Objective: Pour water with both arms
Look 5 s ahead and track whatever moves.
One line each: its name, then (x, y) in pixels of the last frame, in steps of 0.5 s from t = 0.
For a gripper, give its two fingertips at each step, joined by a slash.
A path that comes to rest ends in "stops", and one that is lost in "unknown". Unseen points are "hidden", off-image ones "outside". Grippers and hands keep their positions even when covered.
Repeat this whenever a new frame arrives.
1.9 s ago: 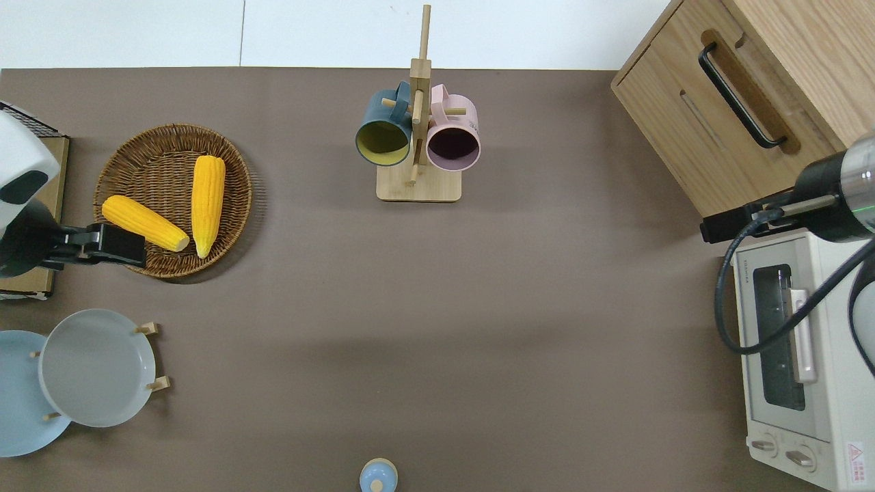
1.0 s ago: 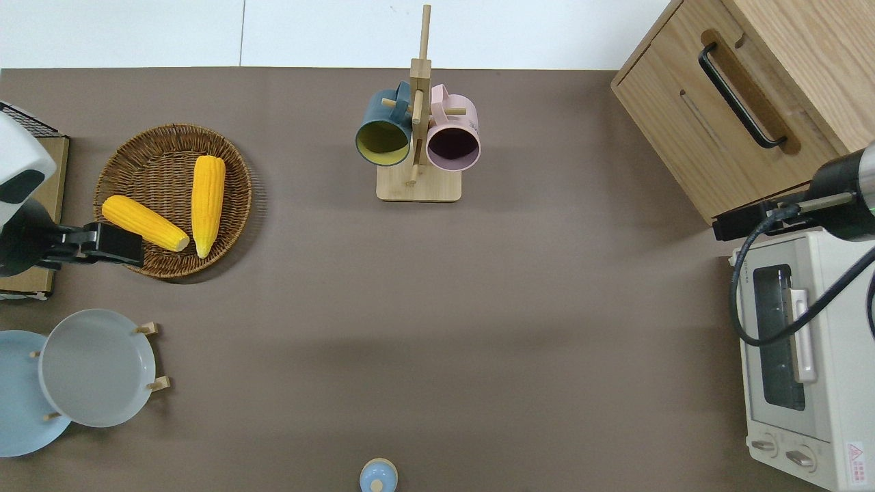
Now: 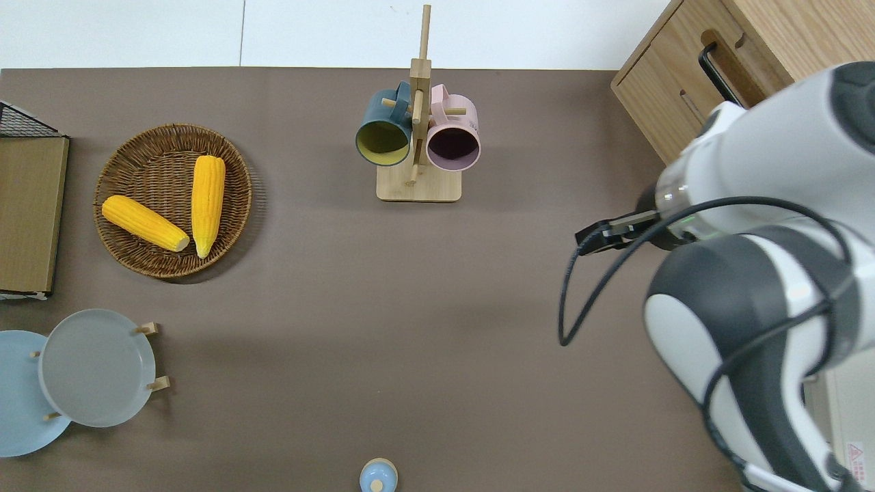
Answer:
pink mug: (453, 133) (453, 133) (453, 133) (453, 133) (456, 129) (456, 127) (462, 132) (477, 139) (492, 145) (524, 157) (521, 214)
right gripper: (576, 235)/(580, 249) (474, 216)/(480, 230) (453, 190)/(469, 191) (455, 159)/(479, 157) (461, 144)/(485, 140) (468, 141)/(482, 138) (475, 144)/(487, 142) (491, 151)/(502, 149) (506, 157)/(517, 154) (538, 167)/(549, 165) (535, 223)/(546, 221)

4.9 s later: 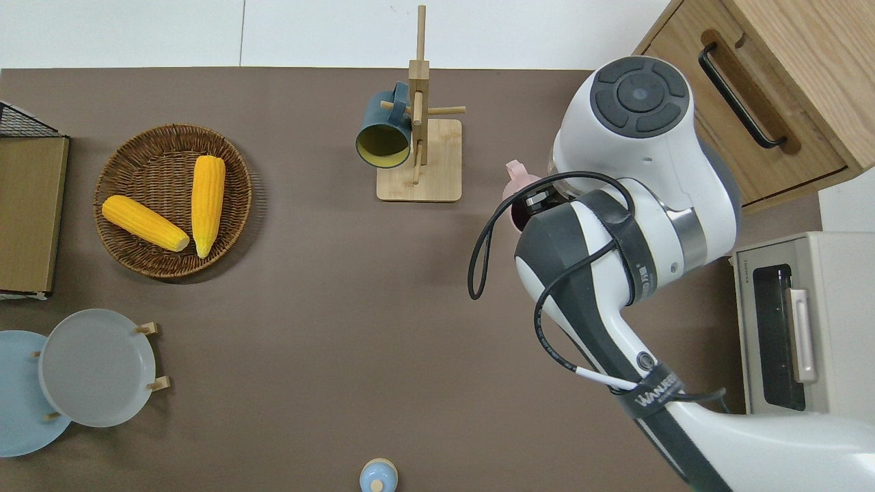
pink mug: (532, 204) (454, 279) (410, 302) (349, 321) (320, 318) (310, 313) stops
white and silver bottle: hidden hidden (3, 208) (27, 217) (47, 221) (66, 226) (107, 244) (160, 276) (206, 313) (233, 351) (251, 368)
left gripper: outside outside outside (41, 202)/(33, 194) (70, 216)/(61, 206) (103, 230)/(92, 217) (146, 252)/(133, 237) (198, 289)/(182, 272) (244, 329)/(224, 309) (270, 370)/(250, 347) (289, 388)/(267, 365)
right gripper: (545, 213)/(556, 210) (469, 286)/(480, 286) (424, 310)/(435, 311) (363, 330)/(374, 333) (330, 325)/(345, 331) (314, 303)/(335, 311) (379, 260)/(396, 272) (523, 232)/(532, 249) (690, 232)/(693, 249) (758, 254)/(761, 268) (752, 256)/(754, 269)

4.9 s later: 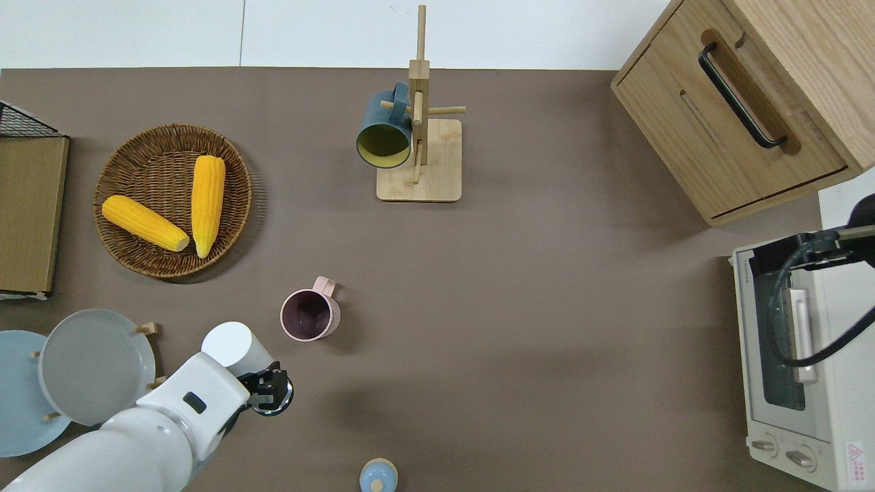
white and silver bottle: (246, 366) (279, 378) (291, 379) (300, 379) (298, 376) (298, 376) (295, 377) (292, 378) stops
left gripper: (284, 387)/(264, 364) (316, 396)/(287, 378) (325, 391)/(294, 376) (332, 384)/(299, 373) (332, 373)/(297, 367) stops

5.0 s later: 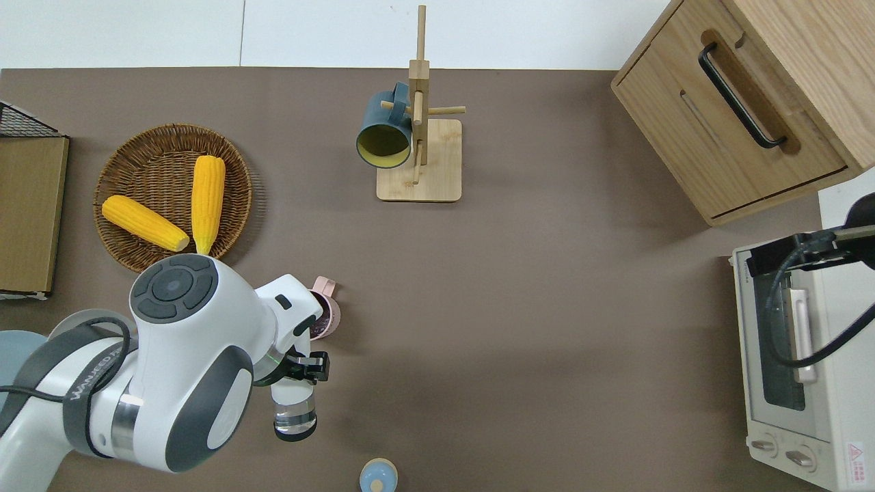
white and silver bottle: (290, 381) (292, 377) (298, 377) (285, 368) (238, 337) (119, 264) hidden hidden hidden hidden hidden
left gripper: (327, 369)/(291, 366) (329, 366)/(294, 362) (334, 380)/(299, 370) (319, 375)/(288, 361) (271, 344)/(248, 327) (159, 271)/(144, 254) outside outside outside outside outside

